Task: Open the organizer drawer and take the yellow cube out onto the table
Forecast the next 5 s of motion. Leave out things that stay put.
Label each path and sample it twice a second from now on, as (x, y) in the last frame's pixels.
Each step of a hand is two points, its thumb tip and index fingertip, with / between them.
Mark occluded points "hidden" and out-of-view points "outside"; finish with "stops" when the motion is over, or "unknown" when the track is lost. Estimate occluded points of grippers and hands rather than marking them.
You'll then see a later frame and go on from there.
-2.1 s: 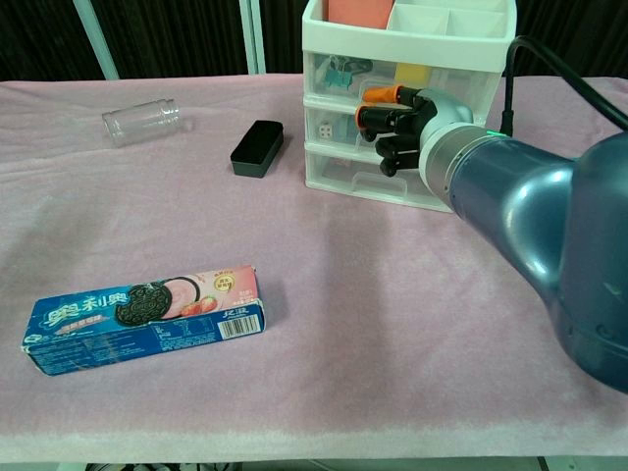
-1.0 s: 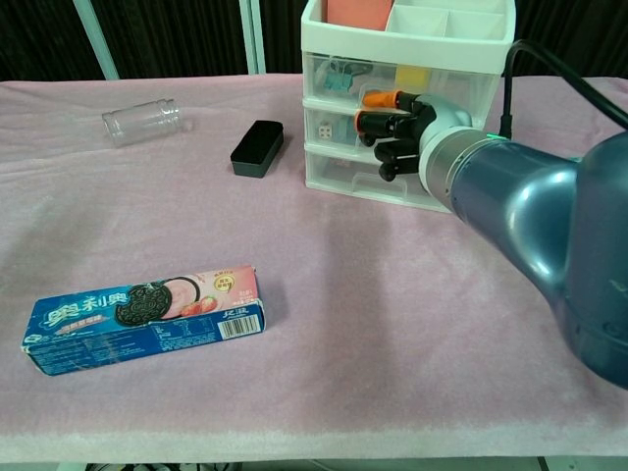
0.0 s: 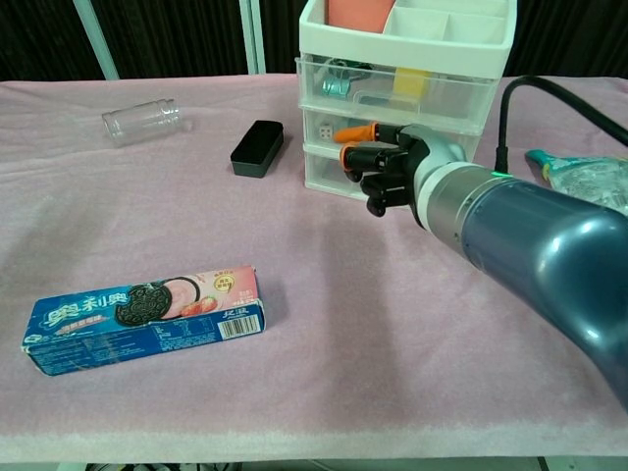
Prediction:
clear plastic drawer: (396, 90) (396, 90) (396, 90) (396, 90) (396, 90) (396, 90) (396, 93) (394, 100) (395, 107) (392, 111) (391, 114)
yellow cube: (411, 80) (411, 80) (411, 80) (411, 80) (411, 80) (411, 80) (411, 83) (410, 90) (412, 99) (408, 104) (407, 108)
robot hand with orange fingertips: (351, 145)/(334, 137) (358, 136)/(336, 123) (369, 88)/(344, 58) (398, 70)/(369, 41) (394, 83)/(366, 53) (396, 93)/(367, 65) (393, 96)/(366, 74) (386, 93)/(363, 86) (387, 101)/(366, 104) (383, 106)/(363, 113) (380, 110)/(360, 118)

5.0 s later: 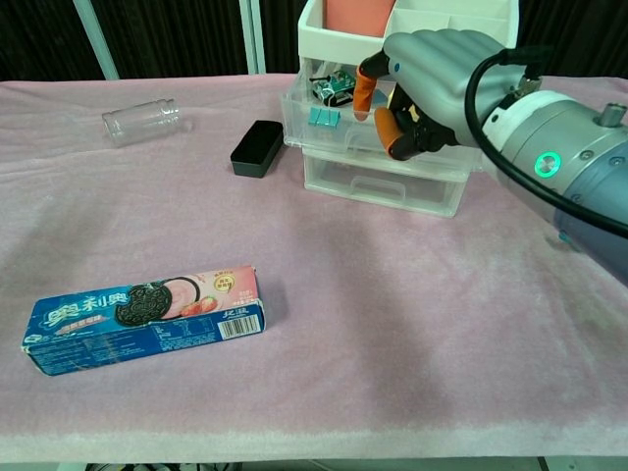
clear plastic drawer: (391, 114) (389, 121) (387, 128) stops
yellow cube: (407, 108) (405, 116) (403, 125) (403, 127) stops
robot hand with orange fingertips: (380, 110)/(360, 118) (375, 111)/(356, 122) (374, 118)/(356, 132) (359, 107)/(328, 56) (391, 111)/(363, 43) (397, 131)/(379, 61) (402, 140)/(381, 89) (407, 137)/(383, 90) (428, 139)/(401, 97) (432, 146)/(405, 106) (416, 131)/(403, 108)

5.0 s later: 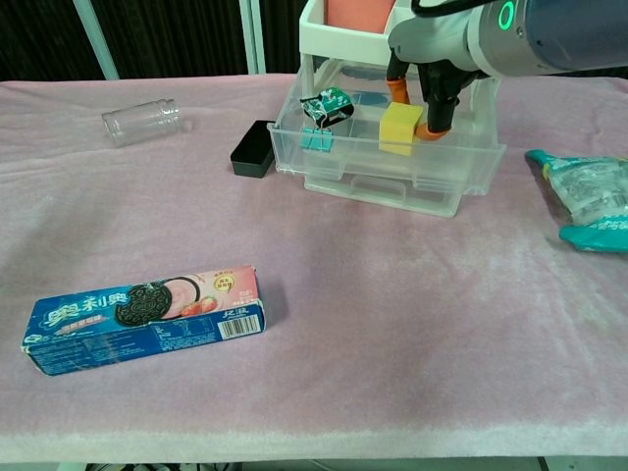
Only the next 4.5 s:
yellow cube: (400, 130) (394, 126) (387, 106) (391, 71) (506, 50) hidden (605, 225) (565, 262) (555, 283) (553, 288)
robot hand with orange fingertips: (416, 131)/(403, 108) (409, 124)/(395, 104) (403, 104)/(391, 83) (410, 69)/(395, 45) (529, 49)/(508, 23) outside (626, 231)/(605, 201) (588, 267)/(565, 240) (580, 288)/(555, 259) (609, 265)/(567, 213)

